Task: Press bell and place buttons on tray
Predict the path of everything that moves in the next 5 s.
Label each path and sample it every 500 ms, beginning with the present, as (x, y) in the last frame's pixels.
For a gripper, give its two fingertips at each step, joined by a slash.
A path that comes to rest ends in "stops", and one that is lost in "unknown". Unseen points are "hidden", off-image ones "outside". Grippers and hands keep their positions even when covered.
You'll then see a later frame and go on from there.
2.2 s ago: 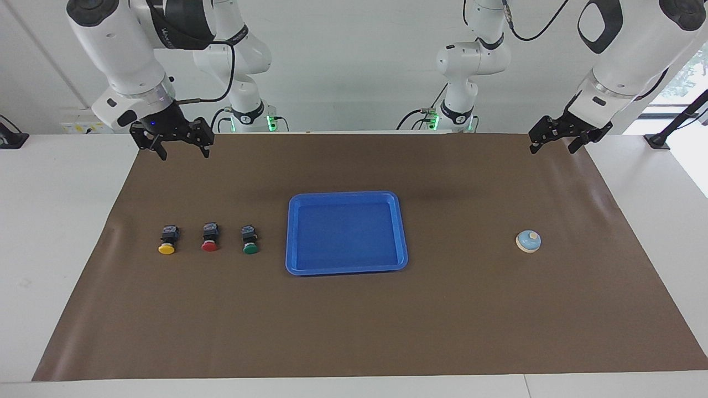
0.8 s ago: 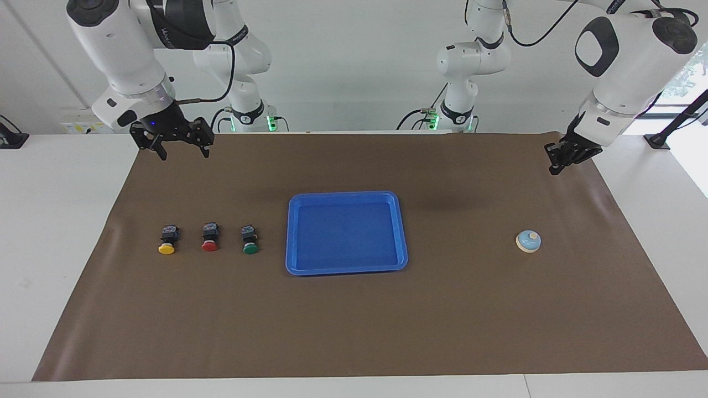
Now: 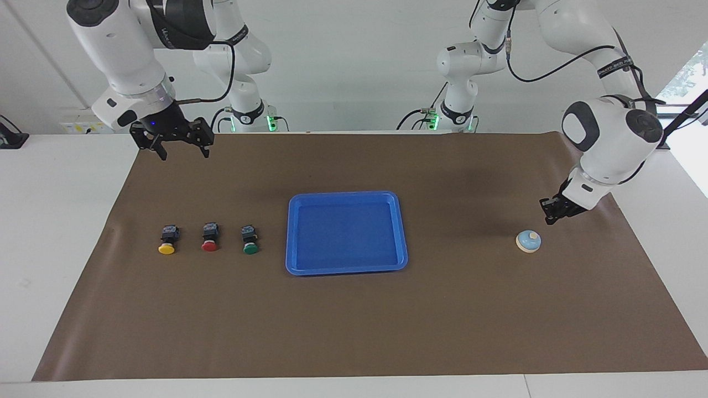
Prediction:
robot's left gripper: (551, 219)/(552, 219) (540, 226)/(540, 226) (535, 230)/(535, 230) (540, 217)/(540, 217) (541, 179)/(562, 179) (527, 151)/(561, 150) stops
robot's right gripper: (165, 157)/(205, 155) (165, 157)/(205, 155) (165, 157)/(205, 155) (165, 157)/(205, 155) (165, 157)/(205, 155) (165, 157)/(205, 155) (165, 157)/(205, 155) (165, 157)/(205, 155) (158, 157)/(198, 154) (137, 175)/(175, 174) (138, 215)/(172, 215)

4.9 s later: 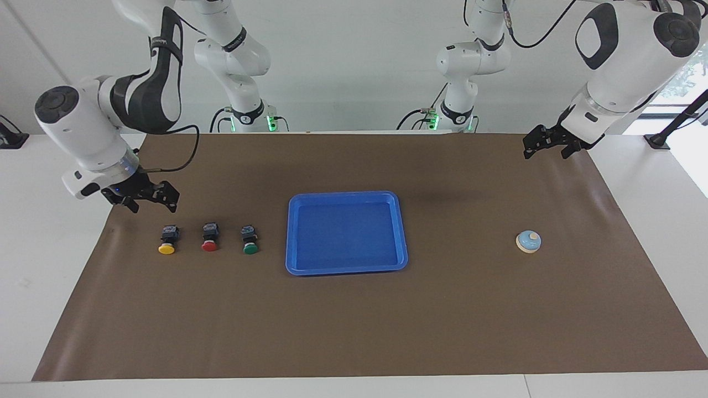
yellow push button: (168, 239) (168, 239) (168, 239) (166, 239) (179, 237) (236, 229) (291, 225) (305, 228) stops
robot's right gripper: (136, 210)/(172, 210) (143, 225)/(176, 226) (150, 234)/(180, 236) (158, 237)/(176, 238) (162, 234)/(177, 233) (256, 223)/(270, 225) (294, 223)/(307, 225) (300, 224)/(314, 226) (264, 222)/(294, 226) (190, 231)/(221, 232) (194, 235)/(224, 236)

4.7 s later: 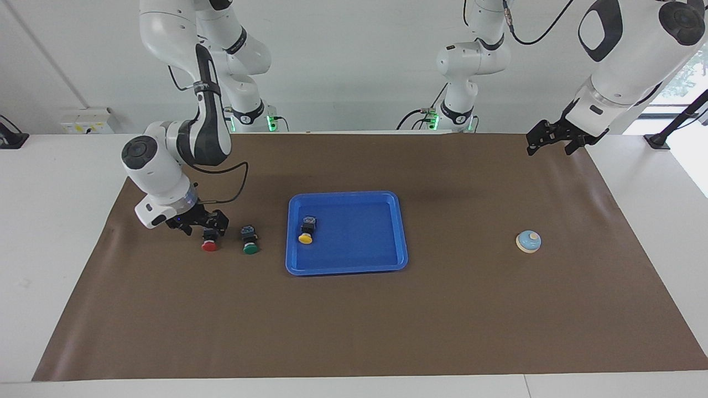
red push button: (210, 237) (210, 237) (210, 237) (261, 224) (310, 219) (329, 226) stops
green push button: (250, 239) (250, 239) (250, 239) (250, 239) (250, 239) (250, 239) (250, 239) (250, 239) (250, 239) (250, 235) (295, 222)
robot's right gripper: (193, 233)/(223, 234) (194, 237)/(222, 237) (203, 239)/(216, 238) (241, 226)/(254, 226) (315, 214)/(328, 215) (318, 223)/(334, 225) (283, 220)/(313, 224) (231, 231)/(261, 232) (236, 235)/(263, 233) (244, 233)/(257, 232) (289, 215)/(303, 216)

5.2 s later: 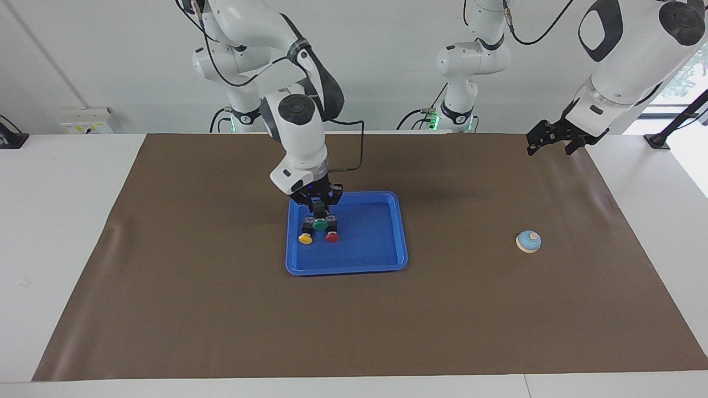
green push button: (320, 216) (347, 223) (352, 227) (355, 233) stops
robot's right gripper: (313, 211)/(327, 211) (341, 221)/(354, 221) (347, 223)/(360, 223) (342, 224)/(364, 225) (325, 218)/(356, 221) (245, 209)/(280, 209) (190, 167)/(227, 168) (175, 146)/(212, 147) (157, 143)/(195, 145) (151, 144)/(189, 146) (151, 145)/(190, 144)

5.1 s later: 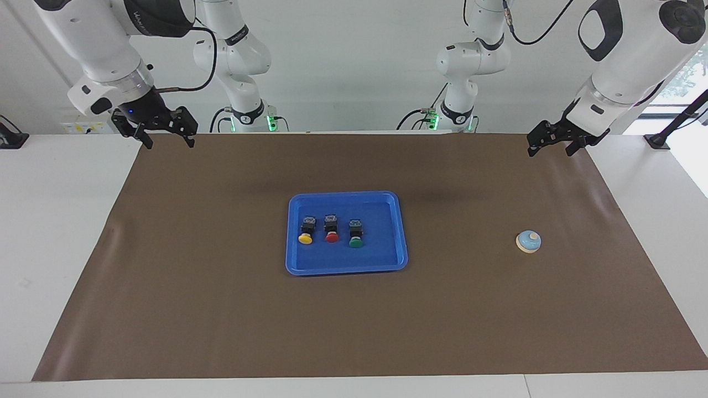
robot's left gripper: (534, 151)/(570, 150) (536, 153)/(571, 152) (541, 158)/(575, 155) (551, 184)/(562, 182) (544, 222)/(544, 222) (536, 234)/(536, 234) (532, 229)/(538, 228) (530, 181)/(562, 179) (529, 153)/(564, 152) stops

